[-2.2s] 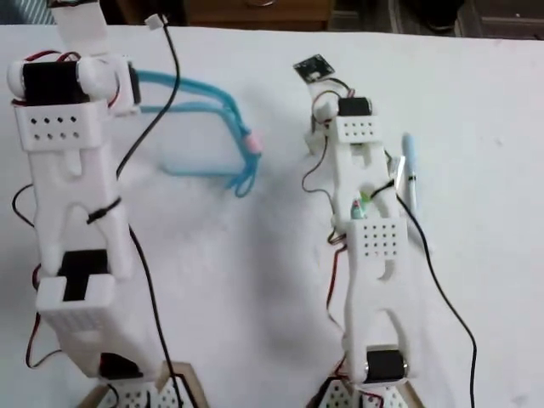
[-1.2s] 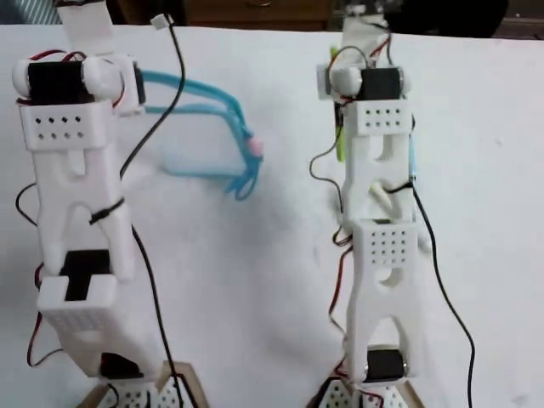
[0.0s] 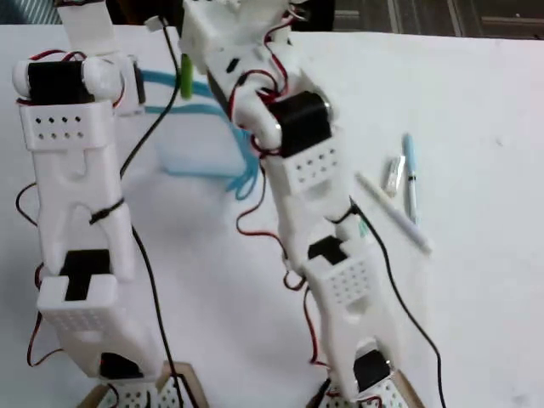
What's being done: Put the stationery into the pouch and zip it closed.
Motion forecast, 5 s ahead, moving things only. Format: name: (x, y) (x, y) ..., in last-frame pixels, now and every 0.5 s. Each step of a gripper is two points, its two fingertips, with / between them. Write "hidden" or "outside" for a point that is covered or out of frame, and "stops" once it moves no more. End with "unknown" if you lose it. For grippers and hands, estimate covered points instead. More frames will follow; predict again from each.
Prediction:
green pen: (187, 46) (190, 59) (196, 65) (199, 98) (203, 133) (207, 156) stops
light blue pen: (411, 180) (411, 180) (411, 180) (411, 180) (411, 180) (411, 180) (411, 180) hidden hidden (363, 127) (285, 89)
right gripper: (181, 29)/(194, 28) (184, 44)/(196, 43) (185, 39)/(198, 36) (186, 41)/(216, 34) (216, 40)/(255, 30) (312, 79)/(347, 73) (396, 155)/(426, 157) (402, 172)/(421, 173) (398, 158)/(407, 159) (359, 116)/(370, 117) (282, 71)/(293, 72)

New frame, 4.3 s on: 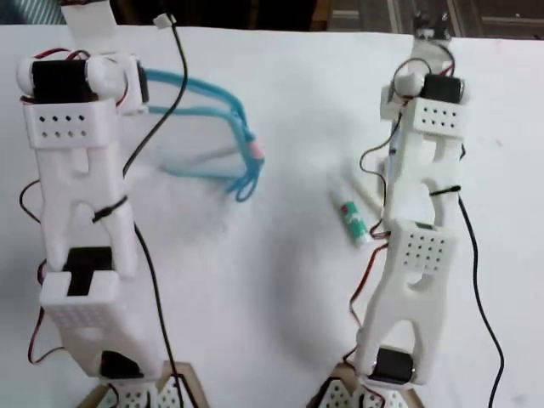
light blue pen: (394, 142) (316, 104) (239, 66) (205, 53) (200, 57) (201, 57) (206, 66) hidden hidden hidden hidden
right gripper: (390, 133)/(400, 135) (313, 89)/(324, 90) (236, 45)/(247, 44) (197, 26)/(210, 25) (185, 24)/(199, 22) (179, 17)/(196, 14) (178, 24)/(196, 21) (200, 23)/(229, 16) (261, 87)/(297, 75) (339, 204)/(373, 189) (333, 203)/(367, 187)

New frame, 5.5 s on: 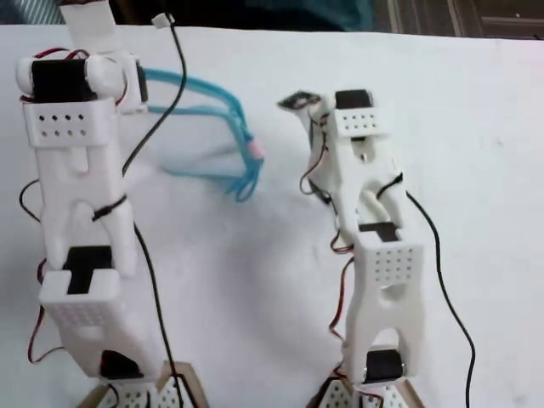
green and white glue stick: hidden hidden (346, 208) (334, 148) (259, 21) (222, 39) (241, 71) (263, 90) (241, 82) (218, 73) (191, 113)
right gripper: (327, 202)/(361, 186) (335, 218)/(366, 202) (335, 203)/(353, 197) (325, 139)/(343, 136) (247, 17)/(271, 12) (205, 24)/(237, 23) (225, 62)/(257, 60) (247, 79)/(279, 76) (224, 73)/(255, 69) (202, 67)/(231, 62) (200, 57)/(241, 47)

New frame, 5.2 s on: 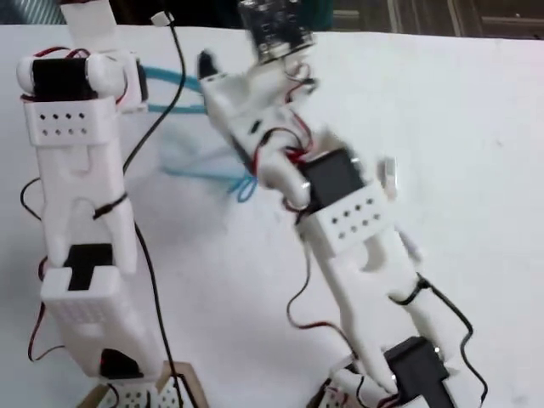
white and lavender pen: (387, 218) (387, 218) (387, 218) (384, 219) (380, 219) (366, 201) (321, 112) (271, 47) (283, 150) (232, 34) (203, 76)
right gripper: (205, 52)/(254, 40) (310, 155)/(351, 140) (340, 190)/(377, 175) (346, 201)/(382, 187) (348, 203)/(375, 192) (341, 184)/(355, 179) (309, 90)/(324, 86) (278, 7)/(298, 3) (277, 100)/(297, 99) (230, 8)/(248, 5) (184, 43)/(205, 37)

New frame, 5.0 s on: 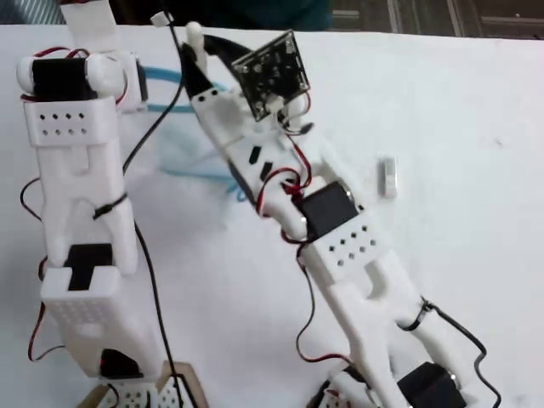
green and white glue stick: (179, 143) (179, 143) (179, 143) (178, 143) (176, 143) (174, 145) (172, 151) stops
white and lavender pen: (203, 76) (212, 116) (208, 124) (208, 126) (208, 128) (209, 132) (209, 139) stops
right gripper: (184, 43)/(205, 37) (201, 58)/(235, 38) (227, 39)/(269, 29) (217, 49)/(246, 42) (207, 58)/(223, 54) (233, 66)/(243, 64) (313, 71)/(326, 70) (369, 105)/(388, 104) (380, 157)/(406, 159) (379, 175)/(406, 177) (383, 175)/(401, 177)

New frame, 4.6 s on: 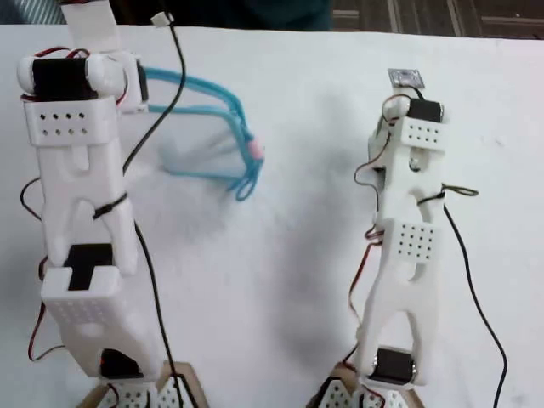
small white eraser: (388, 178) hidden hidden hidden hidden hidden hidden (197, 78) (195, 115) (192, 151) (191, 153)
right gripper: (379, 178)/(406, 180) (383, 174)/(400, 177) (382, 109)/(400, 110) (318, 123)/(338, 120) (262, 129)/(282, 123) (232, 101)/(254, 94) (202, 73)/(225, 66) (187, 62)/(213, 51) (197, 75)/(229, 59) (207, 89)/(244, 66) (230, 135)/(265, 113)

